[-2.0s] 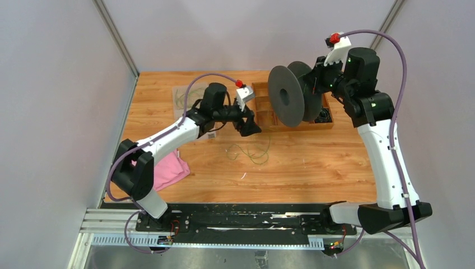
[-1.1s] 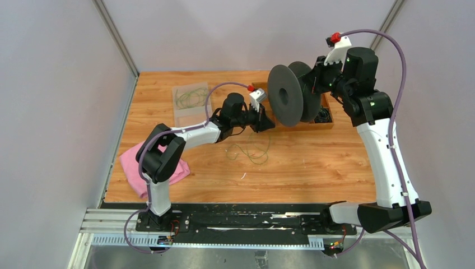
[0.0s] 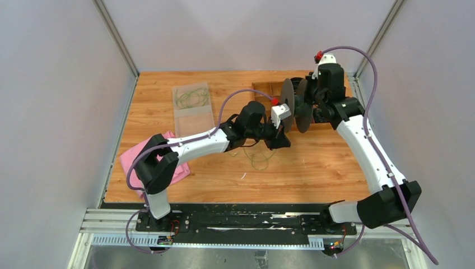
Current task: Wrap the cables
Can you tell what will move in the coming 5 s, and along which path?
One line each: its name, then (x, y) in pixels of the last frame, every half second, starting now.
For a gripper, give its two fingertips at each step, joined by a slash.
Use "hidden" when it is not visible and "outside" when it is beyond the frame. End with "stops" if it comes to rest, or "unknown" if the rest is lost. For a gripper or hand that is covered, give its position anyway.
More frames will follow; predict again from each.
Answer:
black spool: (297, 105) (294, 111) (291, 114) (289, 116) (286, 118) (282, 120) (279, 128) (283, 122) (290, 103) (291, 98) (291, 97)
thin green cable: (256, 155) (258, 154) (255, 153) (251, 150) (247, 146) (248, 146) (253, 148) (251, 153) (247, 154) stops
robot's left gripper: (291, 145)/(291, 145) (294, 140)/(294, 141) (288, 135)/(288, 135) (284, 126)/(284, 126) (278, 124)/(278, 124) (271, 122)/(271, 122) (256, 114)/(257, 116) (249, 119)/(253, 127) (254, 134)/(256, 146) (266, 131)/(268, 147) (267, 132)/(265, 148)
robot's right gripper: (306, 91)/(307, 91) (302, 99)/(303, 99) (298, 100)/(299, 100) (295, 101)/(296, 101) (290, 105)/(291, 105) (282, 106)/(283, 105) (281, 114)/(282, 113) (288, 106)/(288, 106) (296, 87)/(297, 87) (302, 76)/(303, 76) (299, 79)/(300, 79)

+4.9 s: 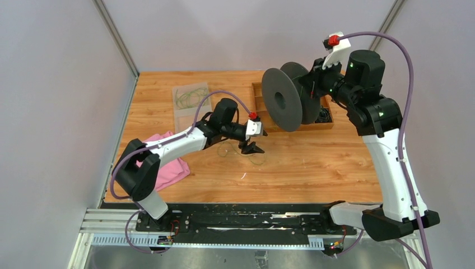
black spool: (291, 97) (292, 98) (293, 99) (294, 95) (297, 104) (295, 114) (290, 121) (283, 126) (279, 130) (276, 131) (275, 125)
thin green cable: (244, 152) (245, 153) (246, 154) (252, 161) (254, 170) (256, 162) (259, 157) (254, 150) (247, 144) (244, 145) (244, 149)
robot's left gripper: (267, 136)/(265, 152) (267, 127)/(269, 140) (267, 137)/(267, 137) (265, 150)/(265, 150) (276, 164)/(276, 164) (285, 141)/(285, 141) (287, 135)/(287, 135) (274, 111)/(274, 111) (255, 96)/(255, 96) (246, 100)/(246, 100) (243, 105)/(243, 105)
robot's right gripper: (300, 78)/(301, 78) (301, 79)/(302, 79) (302, 80)/(303, 79) (302, 79)/(303, 79) (305, 88)/(306, 88) (299, 99)/(300, 99) (292, 104)/(293, 104) (285, 112)/(286, 112) (282, 114)/(282, 113) (278, 115)/(279, 114) (279, 108)/(280, 107)

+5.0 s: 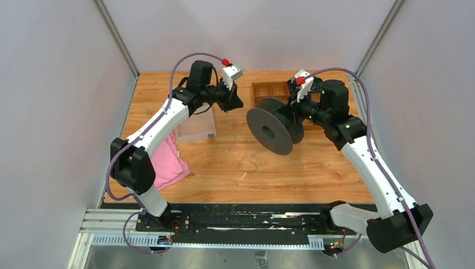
black spool: (275, 126) (275, 117) (276, 107) (278, 100) (283, 96) (284, 95) (286, 94) (291, 94) (287, 103) (283, 112) (279, 118)
thin green cable: (244, 148) (243, 155) (243, 159) (247, 160) (249, 160) (247, 160) (249, 159) (262, 161) (278, 162) stops
robot's left gripper: (243, 105)/(243, 105) (244, 115)/(244, 116) (243, 123)/(243, 123) (245, 123)/(246, 123) (242, 131)/(243, 132) (238, 135)/(239, 136) (242, 144)/(242, 144) (261, 152)/(261, 152) (278, 149)/(278, 149) (278, 135)/(278, 135) (271, 124)/(271, 124)
robot's right gripper: (279, 109)/(279, 109) (281, 99)/(281, 99) (283, 89)/(284, 89) (285, 83)/(285, 83) (291, 78)/(292, 78) (292, 77)/(293, 77) (294, 75)/(295, 75) (303, 78)/(304, 78) (300, 86)/(301, 86) (289, 96)/(289, 96) (281, 102)/(282, 101)

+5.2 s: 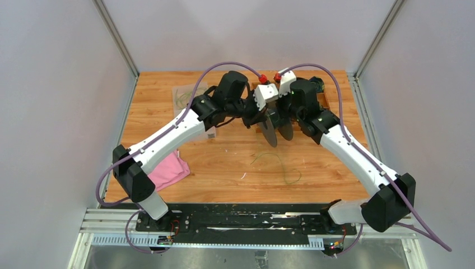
black spool: (276, 120) (275, 122) (275, 124) (274, 124) (273, 118) (275, 110) (280, 99) (285, 96) (287, 94) (290, 92) (290, 97)
thin green cable: (279, 161) (273, 156) (267, 150) (263, 147) (263, 147) (260, 144) (252, 140) (261, 145) (273, 150) (285, 154) (291, 156)
robot's left gripper: (267, 118)/(267, 119) (254, 111)/(255, 111) (247, 115)/(248, 115) (245, 110)/(245, 110) (245, 108)/(245, 108) (240, 111)/(241, 111) (241, 120)/(242, 121) (242, 126)/(242, 127) (250, 136)/(250, 136) (267, 145)/(267, 145) (281, 145)/(281, 145)
robot's right gripper: (278, 104)/(278, 103) (275, 108)/(276, 108) (278, 109)/(279, 108) (277, 110)/(278, 109) (278, 101)/(278, 100) (282, 93)/(282, 93) (288, 80)/(289, 80) (296, 79)/(297, 79) (297, 77)/(298, 77) (303, 77)/(304, 77) (301, 81)/(302, 81)

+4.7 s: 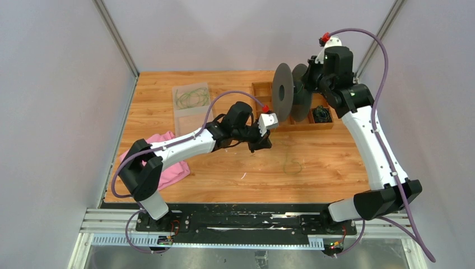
black spool: (292, 92) (289, 101) (289, 107) (290, 111) (287, 113) (282, 114) (279, 117) (274, 118) (271, 119) (272, 118) (273, 113)
thin green cable: (289, 155) (293, 156) (278, 158) (266, 154) (261, 147) (252, 141) (243, 134) (239, 128) (232, 127) stops
robot's left gripper: (272, 147)/(272, 147) (285, 140)/(285, 140) (285, 136)/(285, 137) (279, 130)/(279, 130) (274, 119)/(274, 119) (268, 110)/(268, 111) (259, 102)/(259, 102) (252, 96)/(252, 96) (246, 97)/(246, 97) (238, 96)/(238, 97) (238, 103)/(238, 103)
robot's right gripper: (304, 77)/(305, 77) (299, 84)/(300, 84) (299, 89)/(299, 89) (298, 94)/(299, 94) (290, 100)/(290, 99) (286, 99)/(287, 99) (284, 101)/(285, 100) (279, 103)/(280, 103) (275, 103)/(276, 103) (278, 103)/(279, 102) (280, 98)/(280, 98)

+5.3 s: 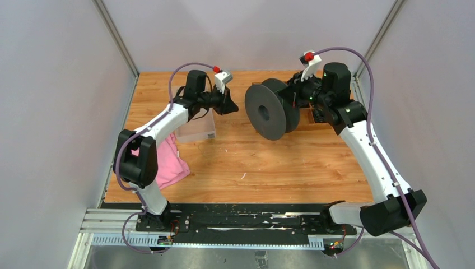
black spool: (272, 109) (278, 100) (282, 95) (285, 92) (288, 91) (292, 95) (291, 101) (287, 109) (284, 121) (280, 124) (278, 125)
thin green cable: (232, 126) (239, 134) (244, 140) (245, 144) (251, 148) (257, 153) (259, 153) (260, 148) (257, 136) (248, 125) (239, 120)
robot's left gripper: (238, 108)/(238, 108) (242, 118)/(242, 118) (247, 126)/(248, 126) (251, 135)/(251, 135) (257, 147)/(257, 148) (272, 154)/(273, 154) (281, 147)/(281, 148) (285, 135)/(285, 135) (278, 126)/(279, 127) (271, 116)/(271, 117) (264, 110)/(264, 111)
robot's right gripper: (280, 92)/(280, 92) (287, 82)/(287, 82) (292, 80)/(293, 80) (297, 75)/(298, 75) (299, 76)/(300, 76) (303, 79)/(304, 80) (300, 87)/(301, 87) (292, 95)/(293, 94) (287, 106)/(288, 106) (282, 109)/(283, 108) (279, 110)/(280, 109)

